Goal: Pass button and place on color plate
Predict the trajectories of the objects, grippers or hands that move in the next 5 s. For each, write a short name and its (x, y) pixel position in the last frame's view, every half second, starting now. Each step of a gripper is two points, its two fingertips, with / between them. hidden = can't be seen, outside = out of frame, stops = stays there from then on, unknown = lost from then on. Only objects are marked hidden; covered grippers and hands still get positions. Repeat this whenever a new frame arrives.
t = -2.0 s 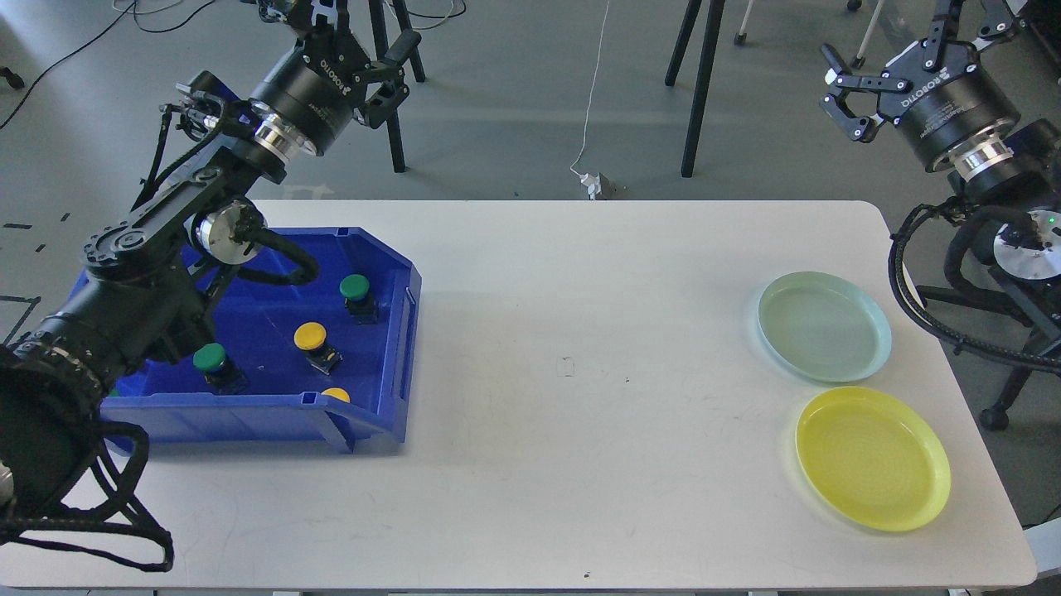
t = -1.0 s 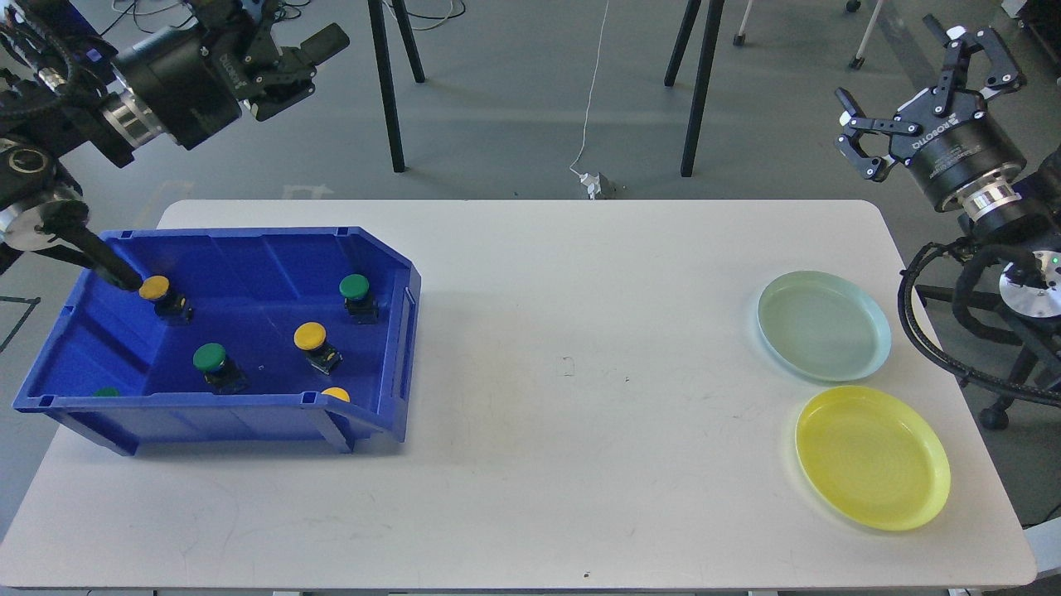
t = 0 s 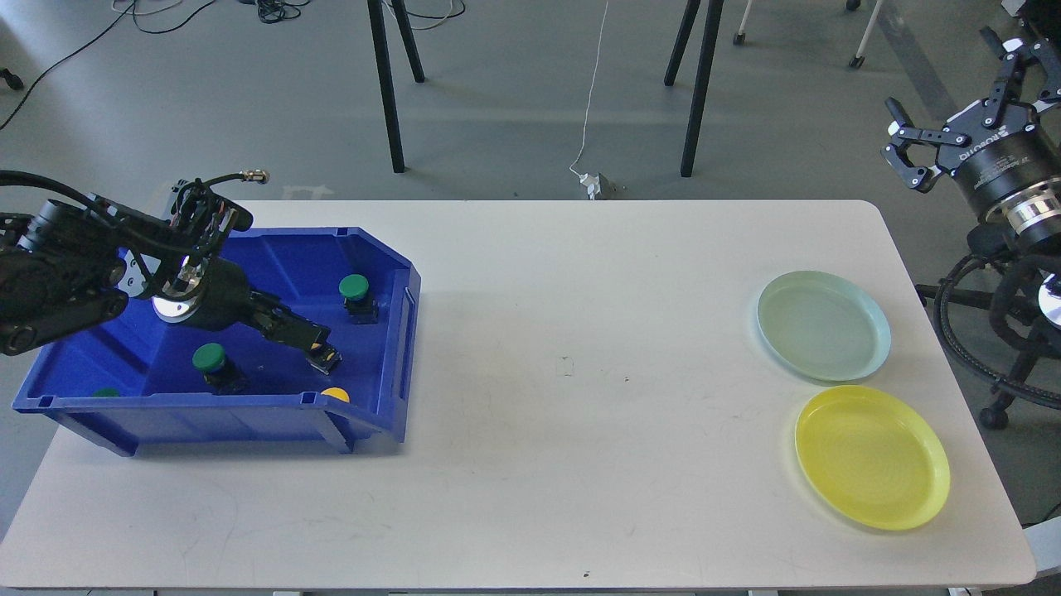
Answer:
yellow push button: (317, 346) (317, 346) (316, 345) (315, 330) (370, 225) (522, 167) (537, 158) (537, 159) (536, 159) (566, 150) (817, 268)
robot's left gripper: (314, 338)/(266, 310) (323, 354)/(276, 327) (316, 344)/(292, 331) (300, 335)/(297, 334) (352, 192)/(349, 194) (508, 162)/(507, 166) (511, 157)/(510, 161) (511, 159)/(510, 163) (511, 160)/(510, 164) (503, 136)/(498, 189) (342, 151)/(319, 182)
robot's right gripper: (979, 32)/(893, 95) (980, 44)/(894, 106) (978, 55)/(893, 116) (986, 66)/(902, 127) (1020, 37)/(925, 97) (747, 72)/(703, 144) (641, 101)/(604, 171) (581, 114)/(560, 168) (562, 125)/(554, 152) (568, 142)/(568, 142) (856, 246)/(856, 246)

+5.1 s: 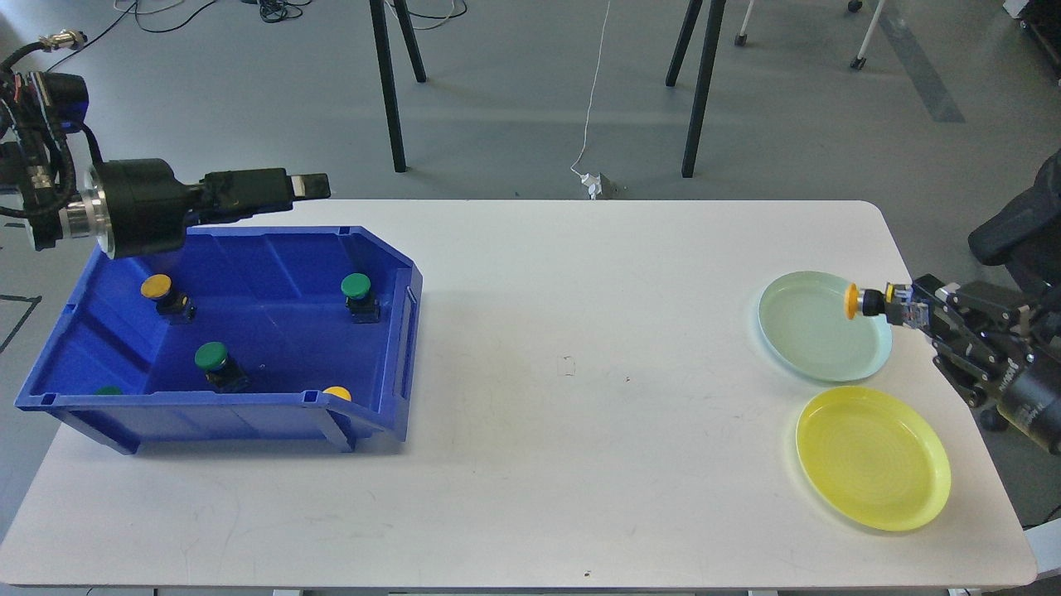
yellow push button: (887, 303) (942, 429) (937, 424) (850, 415) (839, 445) stops
green push button: (217, 368) (217, 368) (217, 368) (218, 368) (223, 361) (261, 299) (426, 148) (489, 172) (491, 174) (493, 172) (519, 167)
robot's left gripper: (317, 200)/(281, 213) (209, 332)/(156, 306) (230, 356)/(178, 334) (230, 364)/(181, 345) (209, 363)/(201, 360) (239, 296)/(233, 295) (413, 131)/(410, 136) (465, 175)/(462, 180) (463, 176)/(461, 181) (464, 175)/(461, 182) (463, 164)/(449, 196)
robot's right gripper: (913, 295)/(913, 295) (958, 428)/(958, 428) (966, 392)/(970, 449) (963, 386)/(966, 443) (963, 395)/(967, 452) (992, 303)/(972, 364) (708, 147)/(679, 218) (563, 114)/(541, 191) (520, 130)/(504, 205) (509, 158)/(506, 170) (514, 161)/(514, 162)

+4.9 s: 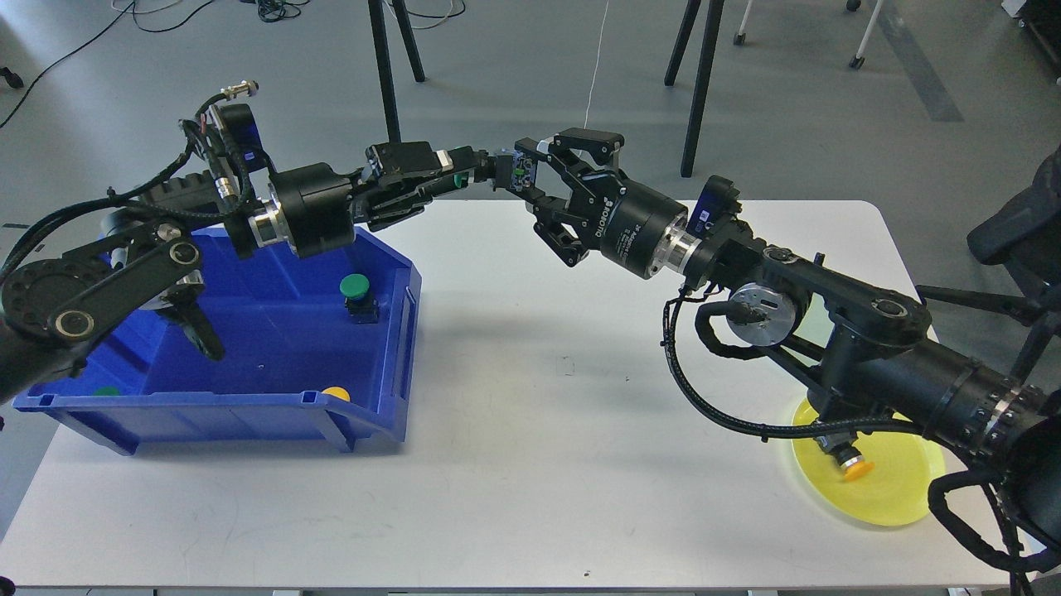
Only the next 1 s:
green push button: (496, 169) (714, 151) (873, 324)
robot's left gripper: (464, 165)/(449, 196) (440, 149)/(431, 189) (443, 166)/(434, 206)
robot's right gripper: (512, 160)/(512, 161) (767, 170)/(767, 171) (900, 314)/(891, 335)

